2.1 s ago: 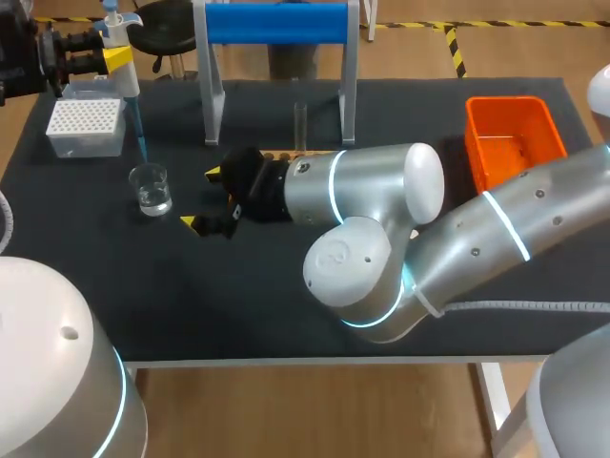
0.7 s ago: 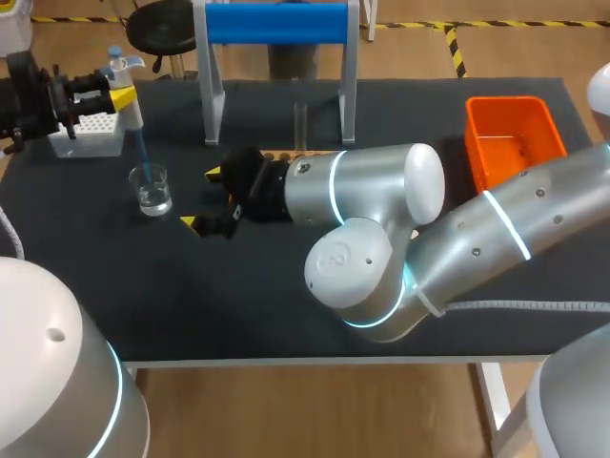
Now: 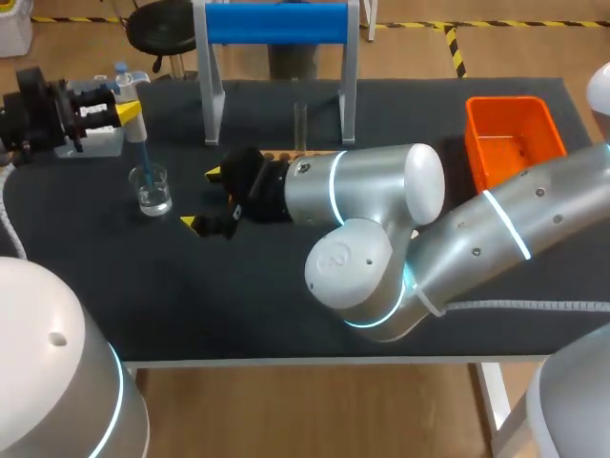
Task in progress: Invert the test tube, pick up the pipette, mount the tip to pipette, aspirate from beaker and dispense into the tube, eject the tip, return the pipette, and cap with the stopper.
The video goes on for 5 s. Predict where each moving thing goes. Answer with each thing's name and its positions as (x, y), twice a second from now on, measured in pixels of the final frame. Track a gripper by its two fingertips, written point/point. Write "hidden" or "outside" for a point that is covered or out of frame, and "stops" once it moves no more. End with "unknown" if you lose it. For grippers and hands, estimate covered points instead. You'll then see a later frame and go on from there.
robot's right gripper: (183, 220)/(204, 181) (182, 220)/(204, 181) (182, 220)/(203, 181) (182, 220)/(203, 181) (177, 220)/(198, 179) (175, 188)/(194, 143) (179, 145)/(195, 100) (173, 113)/(178, 76) (156, 75)/(156, 70) (136, 58)/(136, 58) (115, 56)/(115, 56)

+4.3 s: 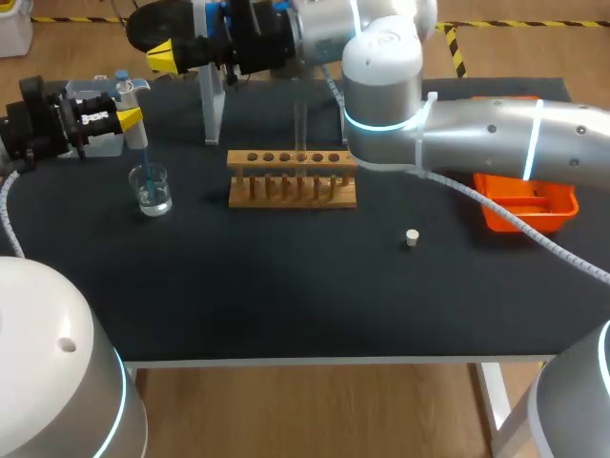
robot's right gripper: (144, 62)/(144, 62) (123, 55)/(123, 55) (106, 58)/(106, 58) (102, 65)/(102, 65) (102, 71)/(102, 71) (103, 75)/(103, 75) (106, 85)/(106, 85) (101, 77)/(101, 77) (107, 50)/(107, 44) (171, 57)/(168, 16) (258, 75)/(258, 34)

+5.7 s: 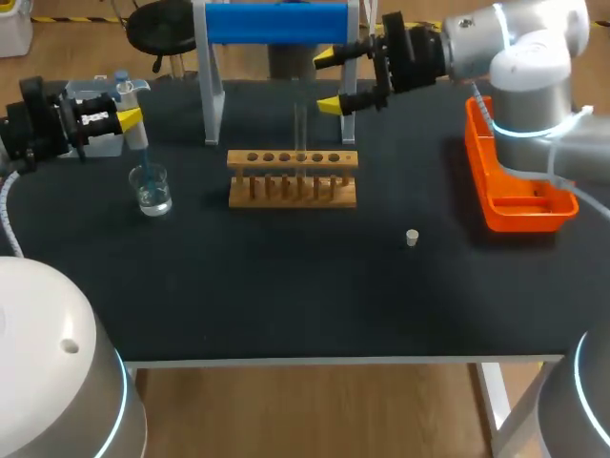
robot's right gripper: (315, 106)/(311, 68) (313, 126)/(307, 90) (305, 139)/(301, 105) (292, 142)/(291, 108) (287, 144)/(288, 110) (284, 147)/(285, 112) (282, 147)/(281, 112) stops

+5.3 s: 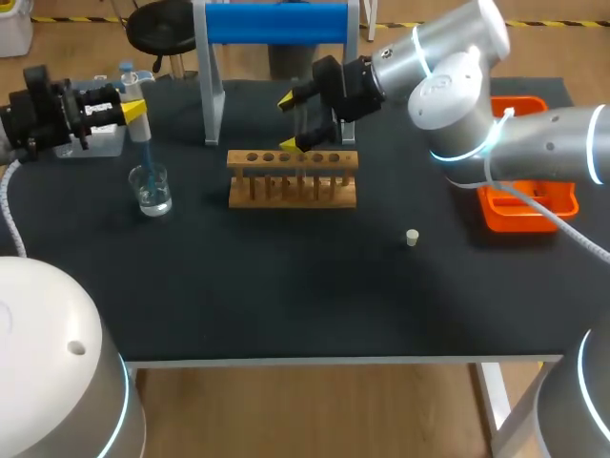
white pipette with blue tip: (138, 128) (139, 109) (149, 85) (178, 57) (213, 37) (248, 23) (282, 9) (294, 4) stops
robot's left gripper: (140, 91)/(144, 101) (140, 74)/(144, 83) (155, 45)/(159, 55) (177, 10)/(180, 19) outside outside outside outside stops

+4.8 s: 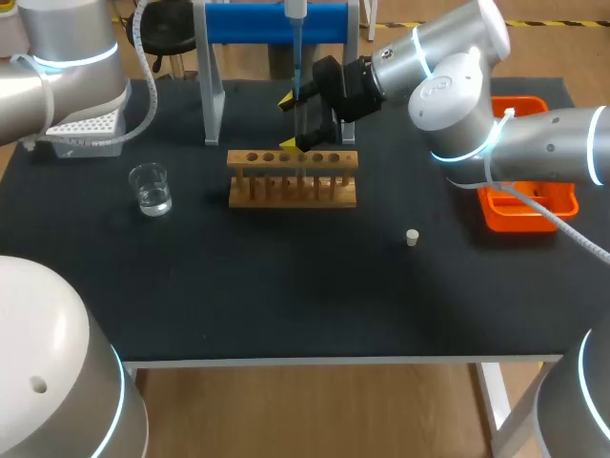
white pipette with blue tip: (295, 5) (298, 10) (297, 17) (296, 16) (295, 15) (297, 16) (300, 19) (296, 21) (294, 23) (297, 26) (297, 28)

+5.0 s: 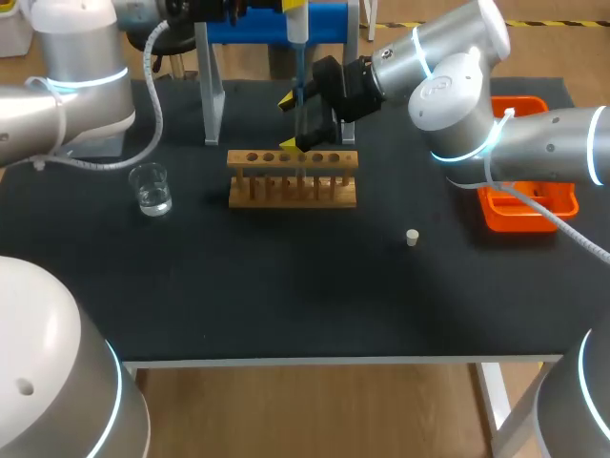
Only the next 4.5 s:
white pipette with blue tip: (297, 28) (299, 32) (300, 36) (303, 38) (304, 43) (304, 45) (304, 45) (305, 45) (305, 49) (306, 53)
robot's left gripper: outside outside outside/(312, 0) outside/(316, 3) outside/(318, 9) (318, 2)/(318, 11) (318, 1)/(318, 11) (318, 3)/(318, 13) (321, 8)/(321, 18) (321, 11)/(321, 21)

